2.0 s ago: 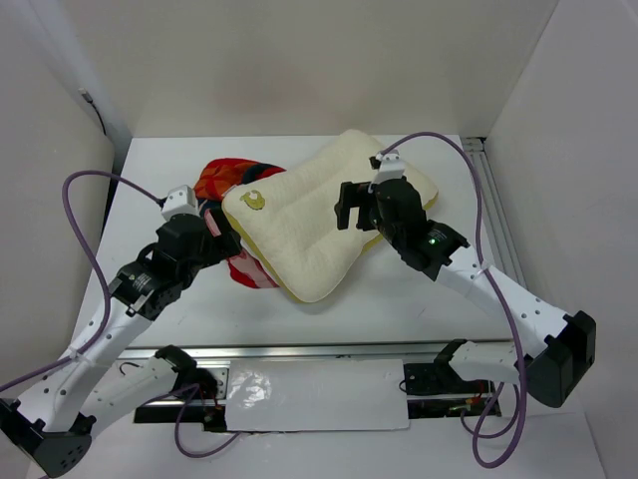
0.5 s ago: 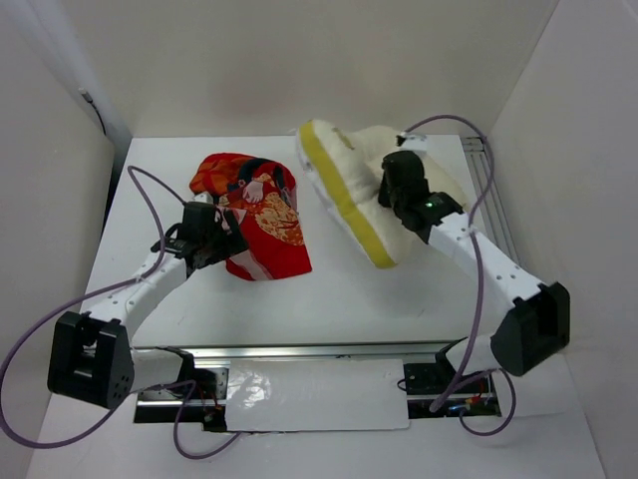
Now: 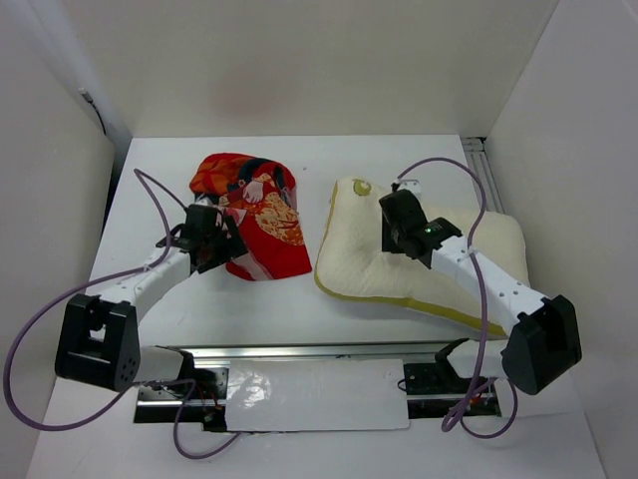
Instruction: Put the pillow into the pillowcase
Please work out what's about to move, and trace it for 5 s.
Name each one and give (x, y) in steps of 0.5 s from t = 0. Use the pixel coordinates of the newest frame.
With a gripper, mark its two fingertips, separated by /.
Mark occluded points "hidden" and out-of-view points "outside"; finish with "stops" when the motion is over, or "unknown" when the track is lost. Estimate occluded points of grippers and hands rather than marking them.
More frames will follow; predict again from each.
red cartoon-print pillowcase: (253, 217) (251, 217) (225, 219) (224, 220) (224, 218) (271, 201) (288, 175) (324, 197) (314, 230) (304, 234) (304, 234)
robot's left gripper: (218, 263)/(245, 250) (238, 268)/(238, 268) (168, 263)/(181, 248) (207, 287)/(234, 271) (219, 292)/(219, 292) (207, 269)/(207, 269) (124, 147)/(124, 147) (104, 150)/(104, 150) (156, 218)/(156, 218) stops
robot's right gripper: (389, 241)/(405, 241) (324, 223)/(351, 215) (296, 225)/(314, 219) (265, 203)/(286, 198) (284, 201)/(284, 201) (342, 175)/(342, 175) (395, 86)/(395, 86) (508, 53)/(508, 53) (396, 166)/(425, 170) (383, 228)/(410, 232) (372, 265)/(392, 265)

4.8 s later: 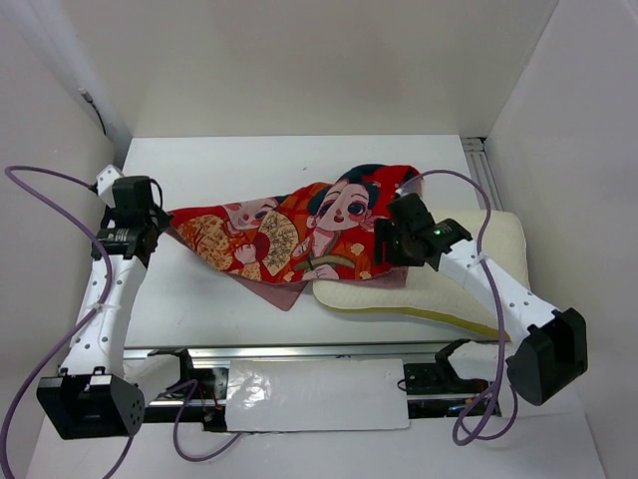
red cartoon-print pillowcase: (304, 234) (304, 234) (304, 234) (300, 232) (285, 219) (310, 178) (347, 162) (343, 174) (333, 183) (330, 188) (305, 216)
robot's left gripper: (158, 217)/(158, 217) (158, 219)/(158, 219) (158, 219)/(158, 219) (160, 219)/(160, 219) (136, 179)/(136, 179) (72, 50)/(72, 50) (34, 60)/(41, 55) (219, 175)/(234, 168) (248, 196)/(264, 191) (259, 209)/(259, 209) (248, 278)/(256, 276)
robot's right gripper: (375, 260)/(400, 261) (370, 269)/(393, 269) (377, 269)/(401, 269) (376, 258)/(376, 258) (425, 171)/(427, 171) (408, 36)/(409, 36) (407, 29)/(408, 29) (400, 125)/(401, 125) (386, 157)/(387, 157) (381, 171)/(382, 171) (384, 178)/(385, 178)

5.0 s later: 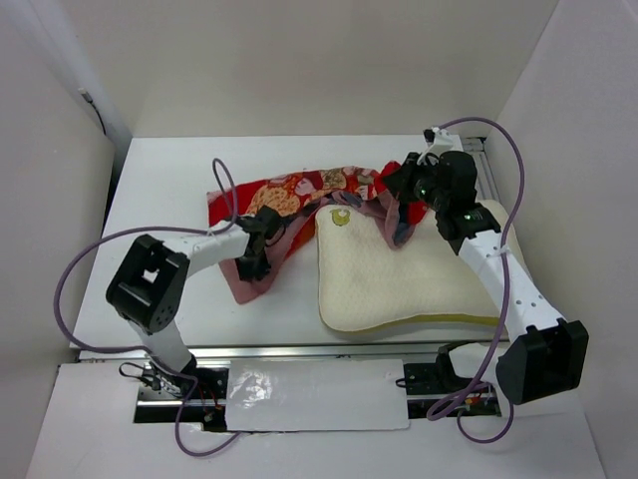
red cartoon-print pillowcase: (304, 217) (301, 221) (298, 226) (286, 210) (254, 161) (223, 111) (227, 187) (227, 216) stops
robot's left gripper: (248, 278)/(256, 276) (196, 252)/(218, 239) (193, 225)/(211, 213) (205, 218)/(210, 214) (204, 175)/(204, 175) (29, 86)/(29, 86) (108, 237)/(111, 226) (148, 199)/(171, 174) (301, 202)/(331, 207) (337, 212)/(360, 219) (322, 217)/(322, 217)
robot's right gripper: (384, 178)/(385, 178) (385, 183)/(386, 183) (383, 185)/(384, 185) (386, 187)/(386, 187) (379, 145)/(380, 145) (387, 50)/(388, 50) (348, 218)/(353, 218) (355, 202)/(386, 197) (356, 263)/(386, 256) (362, 255)/(394, 250) (356, 262)/(387, 256)

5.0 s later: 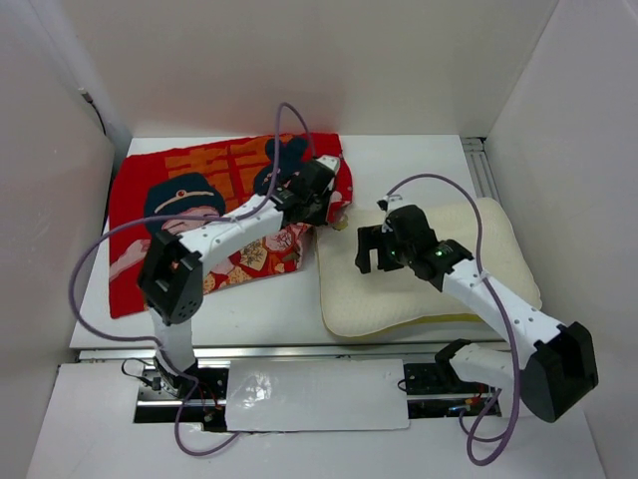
cream pillow with yellow trim: (421, 267) (421, 267) (433, 261) (445, 258) (451, 262) (453, 263) (453, 262) (453, 262) (450, 264) (431, 267) (422, 269)
red cartoon-print pillowcase: (223, 218) (213, 220) (207, 237) (205, 249) stops
robot's left gripper: (322, 217)/(322, 217) (265, 262)/(265, 262) (262, 323)/(262, 323) (264, 314)/(297, 324) (306, 227)/(330, 232) (309, 215)/(332, 219) (323, 211)/(341, 217) (321, 211)/(338, 216) (324, 213)/(324, 213) (321, 177)/(321, 177) (316, 181)/(316, 181)
robot's right gripper: (356, 262)/(387, 256) (350, 270)/(378, 263) (377, 248)/(377, 248) (397, 241)/(397, 241) (400, 249)/(400, 249) (400, 251)/(400, 251) (399, 250)/(399, 250) (399, 251)/(399, 251) (399, 251)/(399, 251) (375, 258)/(375, 258) (366, 265)/(366, 265)

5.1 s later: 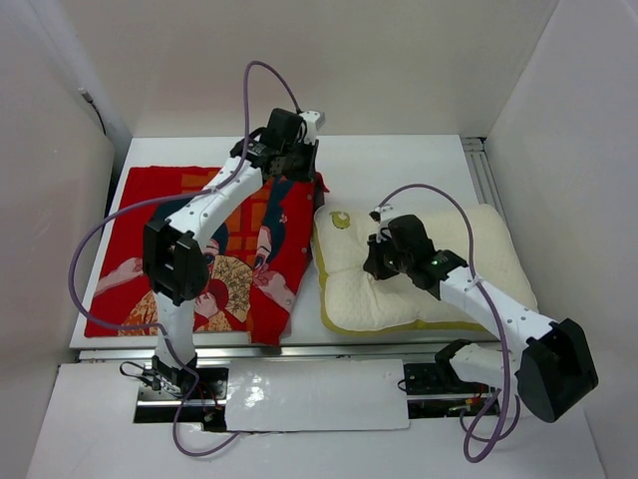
cream pillow with yellow trim: (421, 269) (393, 259) (383, 266) (376, 249) (383, 236) (391, 234) (391, 234) (391, 232) (394, 227) (409, 215) (416, 207)
red cartoon-print pillowcase: (205, 251) (201, 250) (197, 249) (198, 246) (201, 242) (202, 242) (202, 242) (204, 241) (212, 241) (222, 242) (230, 242)
robot's left gripper: (315, 177)/(315, 177) (326, 175)/(326, 175) (317, 172)/(317, 172) (316, 185)/(316, 185) (291, 186)/(321, 192) (246, 233)/(276, 234) (247, 254)/(265, 255) (250, 257)/(250, 257) (313, 272)/(313, 272) (351, 308)/(351, 308) (363, 308)/(363, 308)
robot's right gripper: (365, 266)/(365, 266) (339, 251)/(339, 251) (326, 279)/(326, 279) (325, 240)/(325, 240) (333, 220)/(333, 220) (344, 220)/(344, 220) (343, 221)/(343, 221) (342, 219)/(342, 219) (340, 205)/(340, 205) (356, 210)/(356, 210) (363, 194)/(363, 194)

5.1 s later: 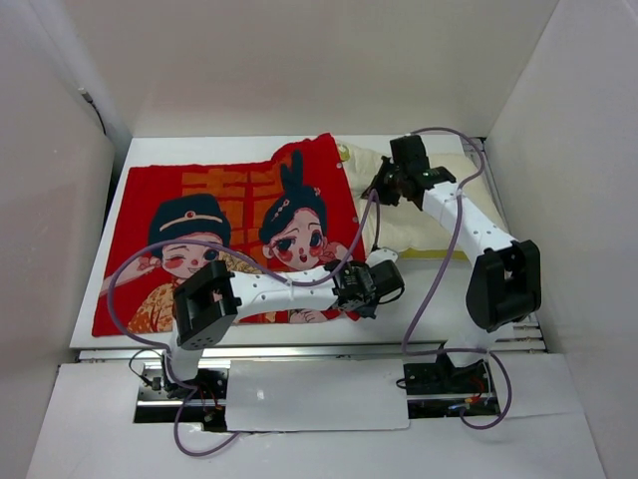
cream pillow with yellow trim: (419, 205) (417, 220) (416, 221) (416, 222) (416, 221) (416, 222) (416, 228) (410, 238) (400, 246) stops
red cartoon-print pillowcase: (232, 242) (231, 251) (231, 251) (231, 251) (231, 251) (231, 251) (230, 251) (227, 251) (221, 249) stops
robot's left gripper: (366, 310)/(366, 310) (357, 319)/(383, 338) (316, 232)/(349, 237) (291, 183)/(320, 182) (319, 190)/(320, 190) (326, 187)/(326, 187) (325, 169)/(325, 169) (328, 162)/(328, 162) (345, 164)/(345, 164) (355, 185)/(358, 186) (314, 232)/(345, 240)
robot's right gripper: (365, 195)/(365, 195) (354, 221)/(368, 228) (379, 201)/(406, 209) (361, 184)/(387, 181) (336, 203)/(354, 196) (348, 198)/(348, 198) (351, 204)/(351, 204) (347, 206)/(347, 206) (321, 202)/(321, 202) (339, 206)/(372, 201) (347, 264)/(378, 255)

